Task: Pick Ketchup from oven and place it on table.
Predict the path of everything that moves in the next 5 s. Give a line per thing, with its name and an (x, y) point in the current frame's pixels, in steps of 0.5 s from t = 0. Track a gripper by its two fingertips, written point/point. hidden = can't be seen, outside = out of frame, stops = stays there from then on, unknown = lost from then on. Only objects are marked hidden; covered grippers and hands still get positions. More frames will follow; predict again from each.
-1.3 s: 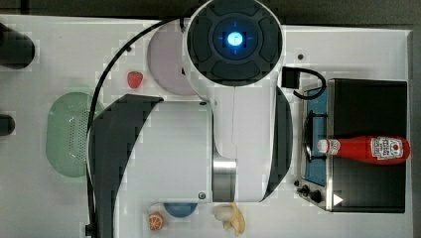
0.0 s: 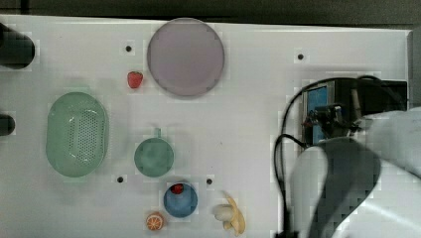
red ketchup bottle: hidden hidden hidden (367, 149) (368, 148) (348, 133) hidden hidden hidden hidden hidden
gripper: (326, 166)/(316, 125) (399, 160)/(405, 120) (389, 175)/(392, 139) (396, 165)/(400, 131) (383, 160)/(384, 135) (375, 155)/(372, 125) (288, 94)/(274, 64) (228, 127)/(213, 111) (232, 142)/(220, 126) (224, 138)/(207, 117) (238, 101)/(218, 73)

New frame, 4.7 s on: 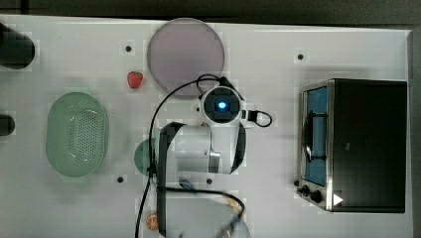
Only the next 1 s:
gripper: (226, 125)/(209, 103) (248, 81)/(221, 43) (252, 126)/(225, 87)

